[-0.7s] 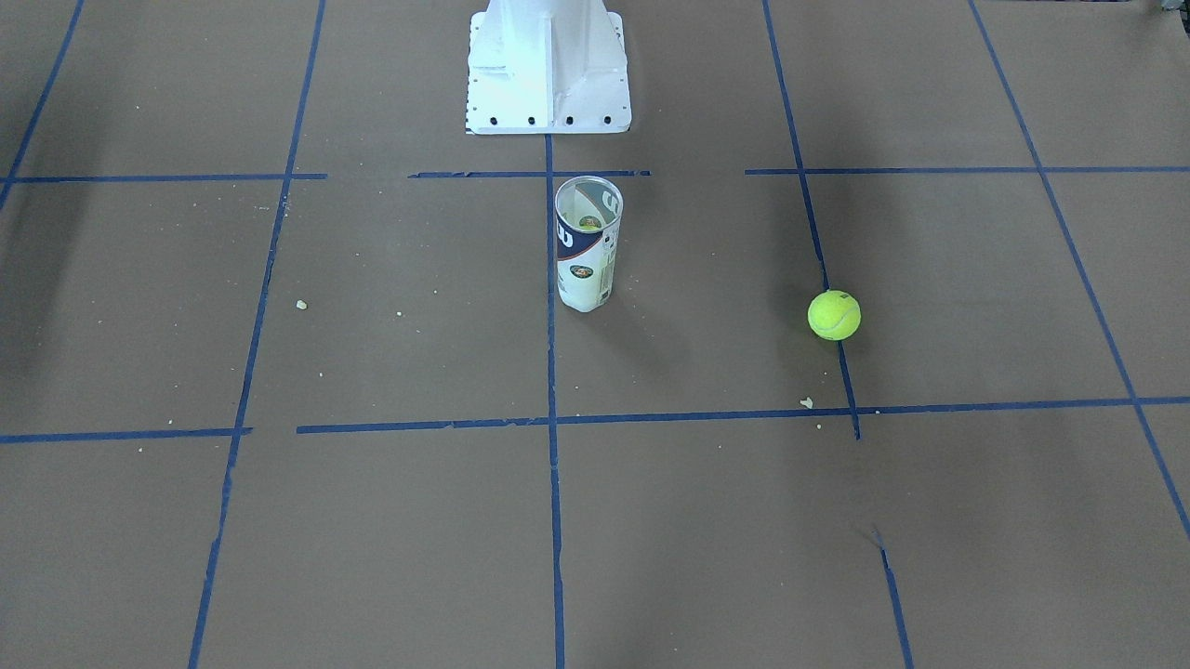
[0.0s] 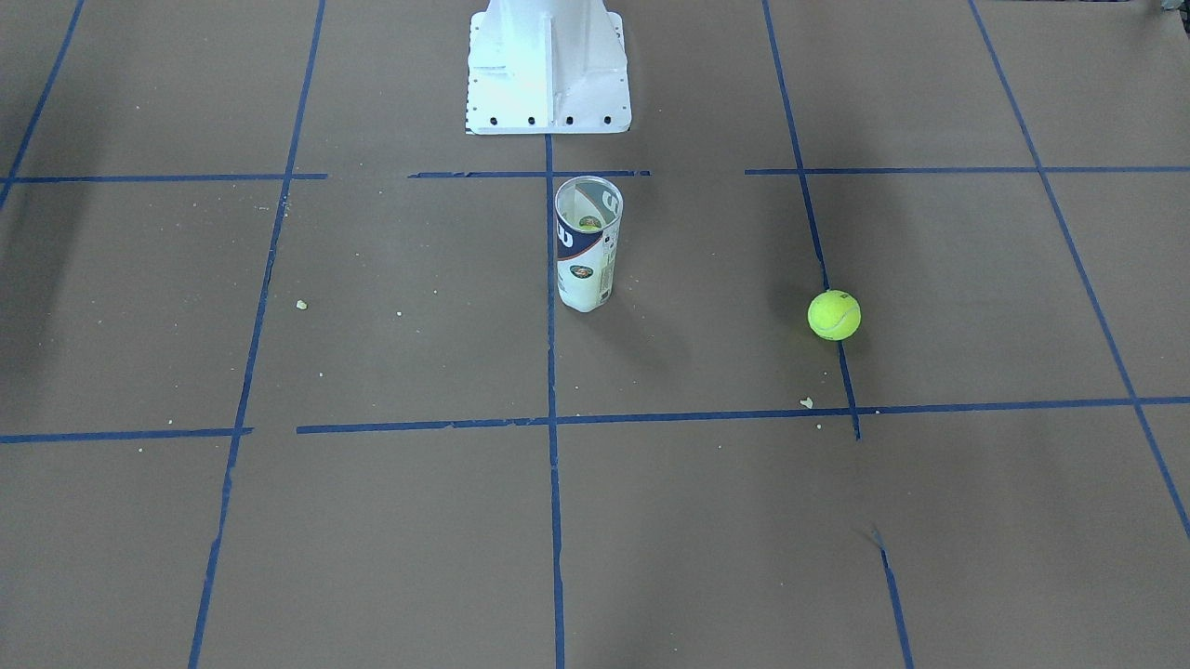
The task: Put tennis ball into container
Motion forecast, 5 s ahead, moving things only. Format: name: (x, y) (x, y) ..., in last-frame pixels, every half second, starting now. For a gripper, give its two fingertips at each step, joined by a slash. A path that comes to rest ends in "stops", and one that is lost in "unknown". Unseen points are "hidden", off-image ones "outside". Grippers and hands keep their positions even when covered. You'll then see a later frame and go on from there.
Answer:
yellow-green tennis ball: (833, 314) (833, 314) (833, 314) (833, 314) (833, 314) (833, 314) (833, 314) (833, 314) (833, 314) (818, 297) (769, 240)
robot's left gripper: outside outside outside (1125, 291)/(1050, 281) (959, 290)/(895, 290) (874, 294)/(815, 301) (862, 303)/(804, 311) (857, 312)/(800, 320) (859, 315)/(802, 324) (842, 310)/(802, 315) (825, 248)/(782, 251)

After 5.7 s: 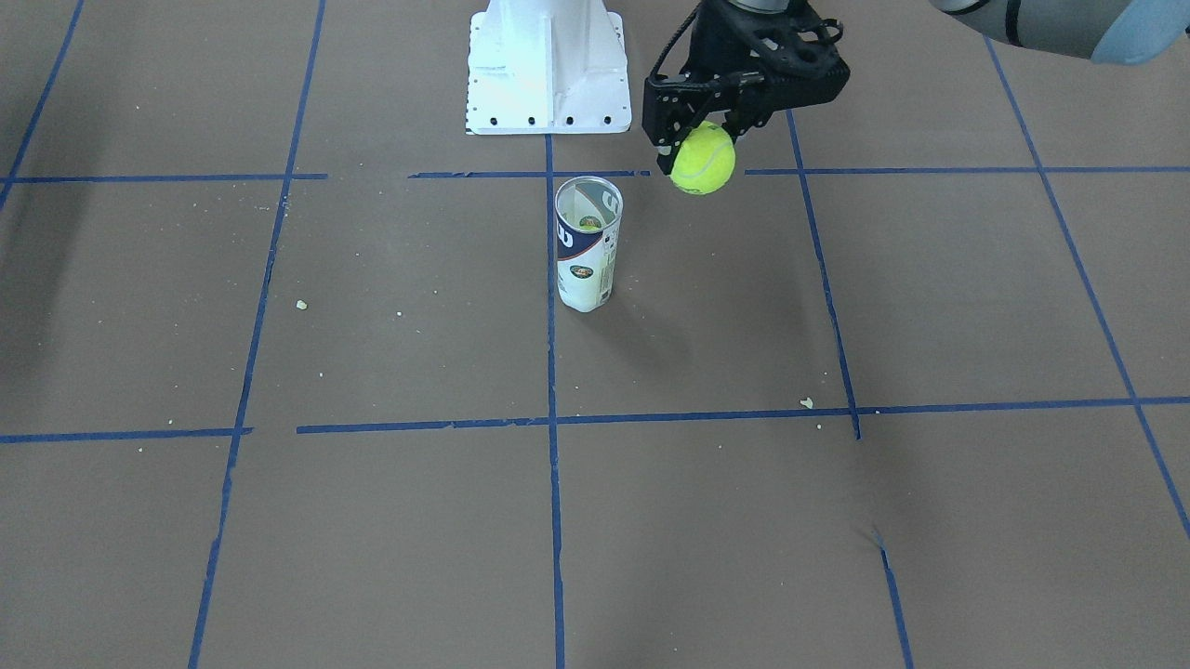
yellow-green tennis ball: (701, 160) (620, 175) (595, 200) (587, 213) stops
robot's left gripper: (714, 166)/(665, 175) (631, 178)/(584, 193) (619, 180)/(570, 197) (628, 170)/(557, 193) (657, 169)/(582, 182) (799, 211)/(715, 209) (1021, 271)/(928, 255) outside/(1132, 277) outside/(1187, 261) outside outside

